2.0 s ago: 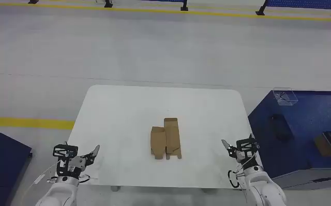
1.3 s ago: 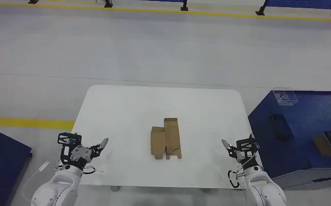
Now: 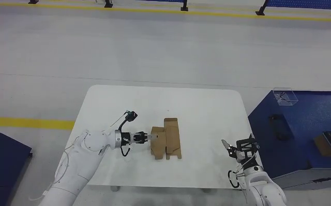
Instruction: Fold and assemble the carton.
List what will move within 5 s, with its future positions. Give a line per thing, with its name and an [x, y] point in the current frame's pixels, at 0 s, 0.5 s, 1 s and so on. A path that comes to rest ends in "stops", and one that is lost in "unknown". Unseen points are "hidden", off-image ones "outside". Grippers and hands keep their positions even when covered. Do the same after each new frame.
brown cardboard carton: [167, 140] [167, 140] [169, 139] [172, 138] [179, 144] [182, 148] [194, 146] [190, 143] [171, 137] [192, 127] [227, 116]
robot's left gripper: [149, 137] [155, 143] [157, 141] [159, 135] [161, 147] [163, 150] [149, 140] [143, 140] stops
robot's right gripper: [237, 140] [237, 140] [237, 140] [230, 135] [195, 142] [195, 149] [206, 146] [209, 140] [182, 140] [202, 125] [197, 123]

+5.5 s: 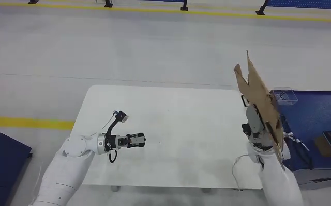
brown cardboard carton: [262, 105] [208, 108] [208, 106] [230, 100] [206, 125] [194, 140] [200, 123] [200, 115] [192, 122] [206, 99] [208, 98]
robot's right gripper: [262, 115] [223, 115] [213, 118] [254, 108] [208, 140] [205, 147] [222, 135] [208, 127] [204, 130] [219, 104] [202, 112]

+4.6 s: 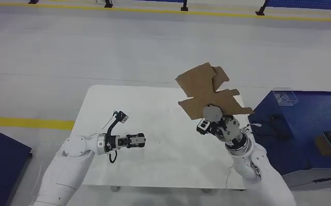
brown cardboard carton: [209, 95] [207, 99] [206, 104] [206, 104] [195, 121] [175, 146] [170, 145] [165, 145] [170, 140] [174, 136] [178, 131]
robot's left gripper: [143, 140] [143, 140] [143, 140] [143, 140] [138, 130] [152, 135] [153, 138] [148, 141] [147, 147] [148, 145] [136, 134]
robot's right gripper: [213, 107] [212, 105] [234, 108] [223, 110] [208, 121] [185, 144] [181, 140] [190, 125] [189, 124] [184, 127] [196, 116]

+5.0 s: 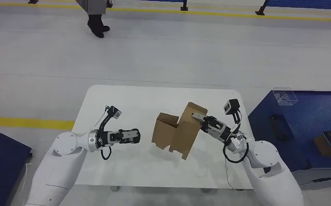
brown cardboard carton: [178, 131] [177, 131] [177, 134] [180, 136] [180, 137] [180, 137] [182, 133] [189, 125] [193, 120] [191, 121] [189, 124]
robot's left gripper: [136, 134] [152, 137] [169, 155] [178, 164] [178, 163] [178, 163] [178, 163] [169, 166] [155, 137] [153, 132] [157, 128]
robot's right gripper: [196, 116] [190, 117] [190, 116] [179, 123] [179, 125] [179, 126] [180, 122] [207, 105] [208, 103] [196, 105] [196, 107]

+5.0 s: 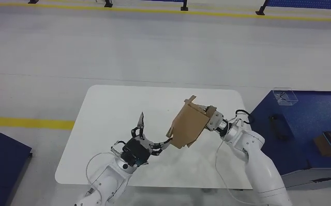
brown cardboard carton: [189, 124] [190, 126] [183, 124] [182, 126] [186, 136] [189, 142] [191, 148] [194, 154] [197, 150] [201, 145] [205, 143]
robot's left gripper: [157, 128] [162, 125] [164, 126] [160, 129] [164, 132] [163, 133] [170, 143] [173, 147] [169, 134] [176, 142] [180, 150]
robot's right gripper: [196, 107] [195, 109] [193, 111] [228, 103] [232, 104] [234, 106] [226, 128] [238, 121] [240, 123] [246, 123] [235, 124]

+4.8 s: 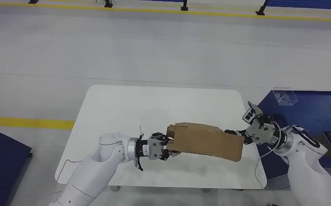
brown cardboard carton: [204, 141] [207, 146] [209, 151] [212, 147] [215, 135] [215, 130] [213, 138] [213, 142] [213, 143] stops
robot's left gripper: [179, 148] [182, 156] [185, 158] [184, 158] [171, 144] [162, 128] [163, 125] [188, 139] [194, 145] stops
robot's right gripper: [239, 120] [229, 128] [221, 132] [217, 137] [227, 127] [228, 131] [224, 139] [226, 144] [224, 146] stops

